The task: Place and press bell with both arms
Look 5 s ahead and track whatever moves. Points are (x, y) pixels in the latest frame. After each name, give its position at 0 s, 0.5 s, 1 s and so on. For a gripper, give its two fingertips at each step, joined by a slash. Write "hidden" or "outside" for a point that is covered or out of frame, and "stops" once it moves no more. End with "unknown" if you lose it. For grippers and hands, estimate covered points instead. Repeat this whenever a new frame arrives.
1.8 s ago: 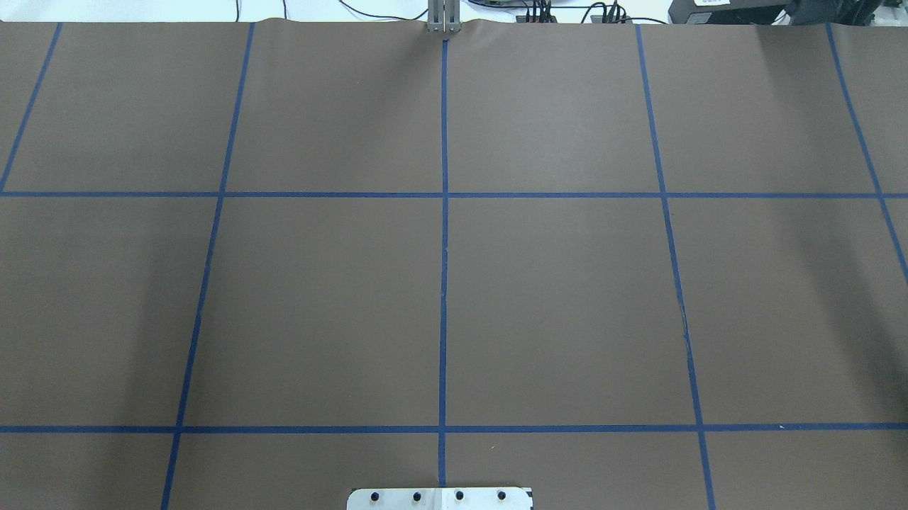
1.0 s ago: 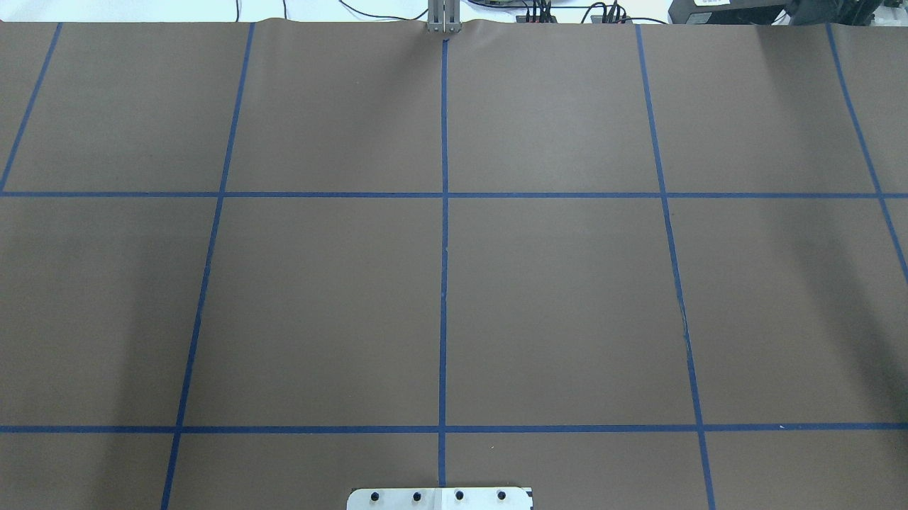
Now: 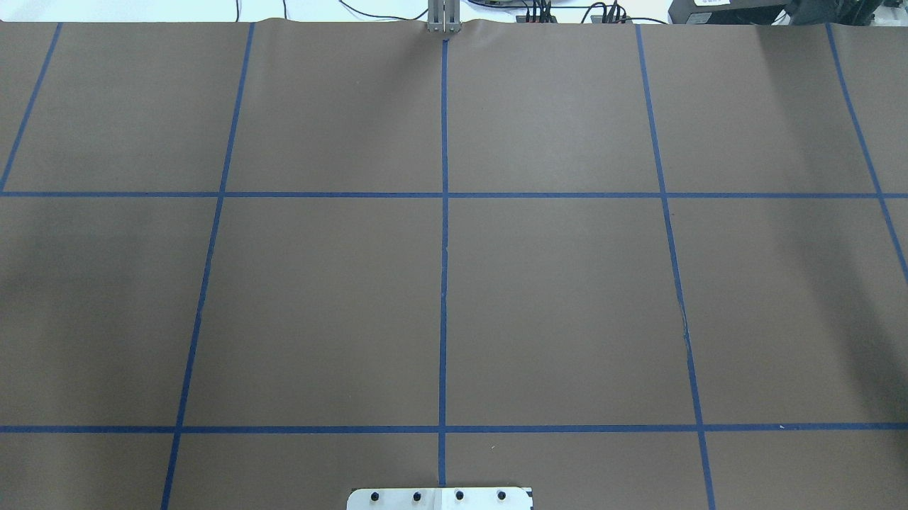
robot's right gripper: outside outside outside outside outside outside stops

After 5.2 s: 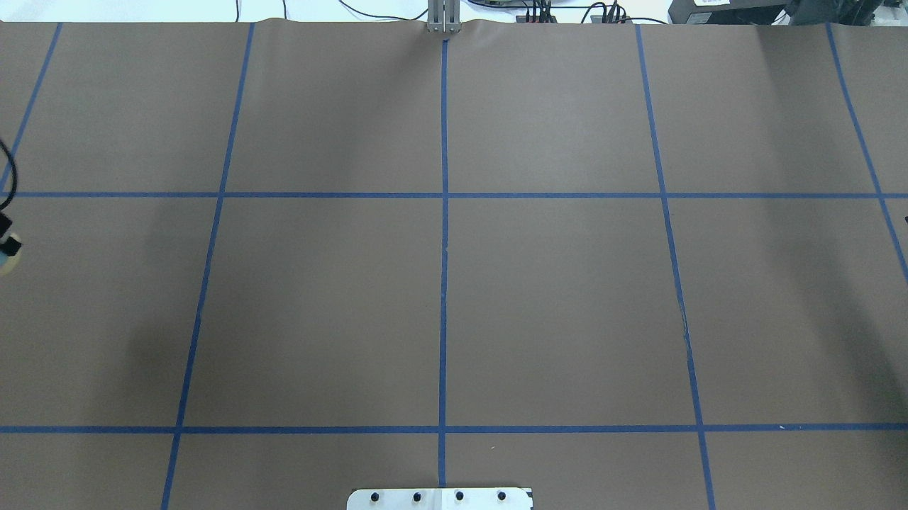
light blue bell: (3, 255) (216, 224) (378, 221) (413, 240) (437, 253) (442, 257) stops
robot's left gripper: outside/(19, 252) (215, 211)/(253, 214) (373, 218)/(410, 221) (407, 240)/(443, 243) (420, 248)/(455, 251) (423, 251)/(458, 254) (424, 254)/(459, 256) (425, 255)/(462, 258) (418, 236)/(466, 239) (373, 221)/(423, 222) (229, 228)/(279, 230)
robot's right gripper: (903, 219)/outside (902, 218)/outside (894, 216)/outside (886, 218)/outside (881, 219)/outside (879, 217)/outside (879, 217)/outside (879, 217)/outside (854, 200)/(900, 197) (703, 167)/(754, 172) (532, 221)/(574, 225)

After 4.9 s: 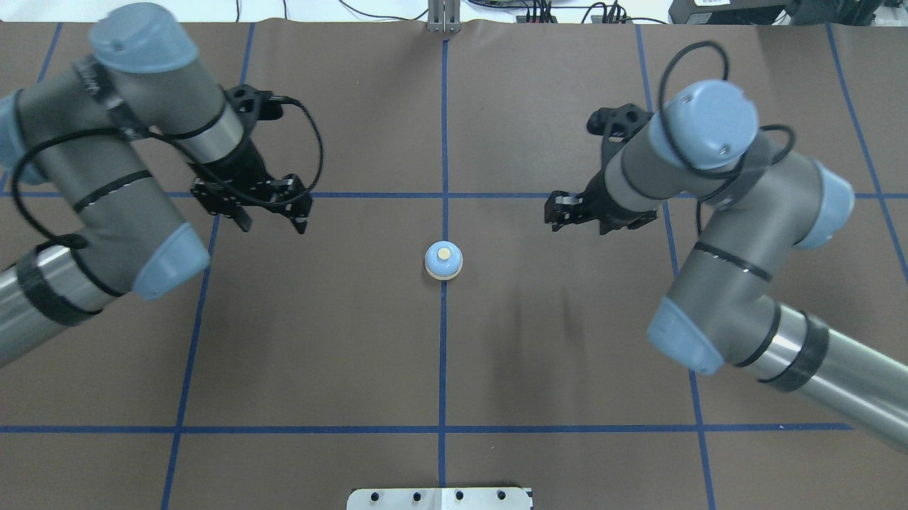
robot's left gripper: (251, 227)/(302, 229) (177, 231)/(227, 234) (170, 234)/(220, 238) (170, 235)/(220, 239) (170, 236)/(221, 239) (171, 235)/(221, 239) (170, 233)/(220, 237) (109, 225)/(160, 230) outside outside outside
robot's right gripper: (552, 211)/(597, 216) (460, 240)/(469, 242) (445, 243)/(445, 243) (442, 242)/(442, 242) (440, 239)/(440, 239) (440, 238)/(440, 238) (476, 215)/(476, 215) (627, 194)/(631, 195) (802, 189)/(856, 189) outside outside

